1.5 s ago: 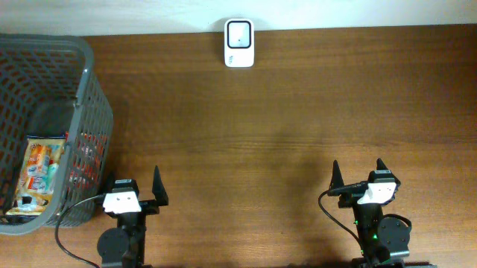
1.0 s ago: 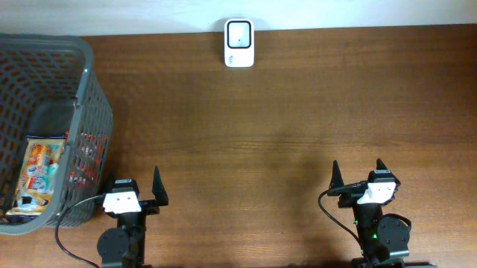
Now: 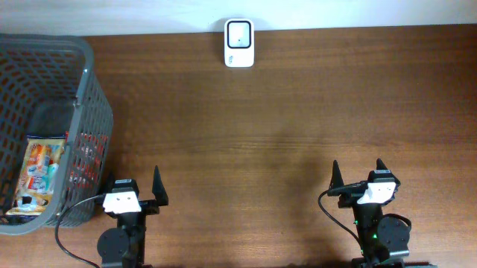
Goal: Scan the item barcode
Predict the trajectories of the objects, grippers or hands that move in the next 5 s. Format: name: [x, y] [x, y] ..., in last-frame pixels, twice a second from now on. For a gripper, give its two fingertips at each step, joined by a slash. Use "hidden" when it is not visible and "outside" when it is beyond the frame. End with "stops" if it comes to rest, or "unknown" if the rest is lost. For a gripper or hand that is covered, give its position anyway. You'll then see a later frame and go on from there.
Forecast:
left gripper: [111, 168]/[157, 166] [114, 157]/[164, 165] [118, 145]/[171, 165] [107, 131]/[162, 153] [86, 119]/[142, 135] outside outside [63, 195]/[109, 201] [62, 169]/[110, 176] [61, 126]/[111, 134] [57, 92]/[105, 102]

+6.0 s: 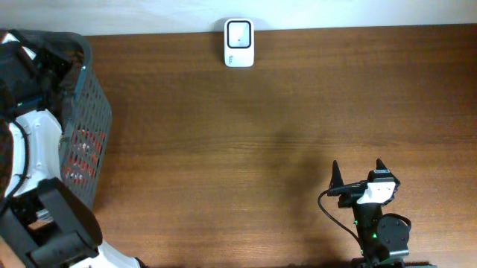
teal tissue pack: hidden hidden hidden [50, 171] [49, 171] [50, 149] [85, 66] [219, 95] [249, 129] stops
left gripper: [46, 49]/[71, 65] [44, 87]/[65, 98] [42, 125]/[59, 130] [41, 155]/[53, 157] [39, 157]/[52, 160] [40, 136]/[50, 144] [76, 55]/[84, 74] [216, 86]/[230, 92] [242, 105]/[253, 115] [191, 54]/[195, 76] [33, 76]/[46, 88]

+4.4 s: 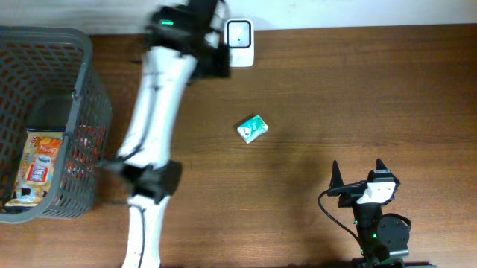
orange tissue pack: [47, 151] [47, 151] [47, 151] [47, 151] hidden hidden hidden [79, 49] [191, 96] [281, 132] [281, 132]
left gripper: [222, 49]/[225, 74] [65, 71]/[76, 86] [23, 124]/[42, 119] [34, 147]/[54, 131] [39, 154]/[54, 155] [39, 154]/[54, 156] [40, 131]/[54, 135] [69, 50]/[85, 67] [184, 90]/[190, 107] [277, 108]/[276, 126] [219, 66]/[221, 92]

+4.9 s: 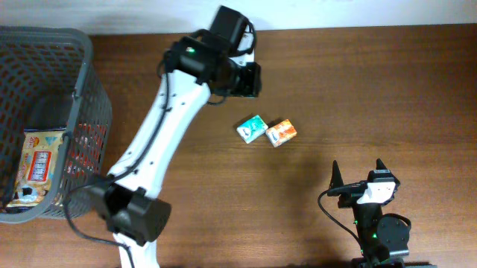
red snack bag: [83, 151] [83, 151] [83, 151] [83, 151] [83, 151] [83, 151] [83, 151] [83, 151] [83, 151] [81, 148] [108, 116]
left gripper: [258, 70]/[256, 95] [66, 49]/[81, 80] [47, 74]/[64, 88] [29, 99]/[48, 96] [15, 119]/[35, 102] [17, 117]/[38, 99] [24, 118]/[46, 97] [31, 119]/[54, 100] [44, 133]/[63, 118] [52, 142]/[65, 130] [83, 110]/[91, 106]

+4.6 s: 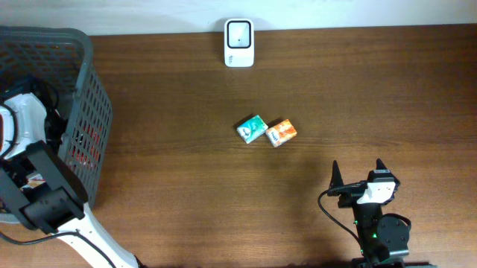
red snack bag: [81, 147] [115, 108] [150, 70] [194, 49] [278, 98] [312, 118] stops
left gripper: [54, 143]/[66, 132] [90, 102]/[97, 100] [126, 61]/[128, 67] [173, 39]/[173, 49] [265, 90]/[272, 94] [269, 60]/[272, 78] [104, 38]/[112, 58] [31, 118]/[52, 111] [44, 145]/[60, 139] stops

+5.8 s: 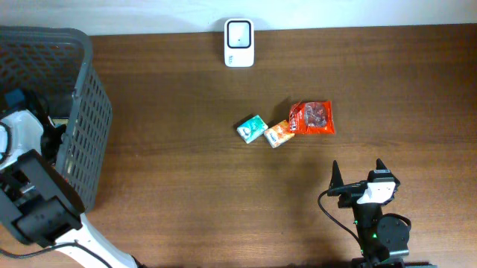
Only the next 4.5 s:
large pale yellow packet: [43, 160] [108, 170] [174, 181] [239, 191] [242, 203] [242, 203] [243, 201] [231, 172] [219, 143] [212, 125]
left gripper: [48, 145]/[62, 136] [102, 118]/[109, 119] [156, 91]/[156, 103] [209, 64]/[203, 86] [249, 123]/[244, 145] [233, 183]/[244, 197] [228, 194]/[232, 203] [225, 151]/[228, 166] [222, 109]/[224, 129] [221, 83]/[221, 107]

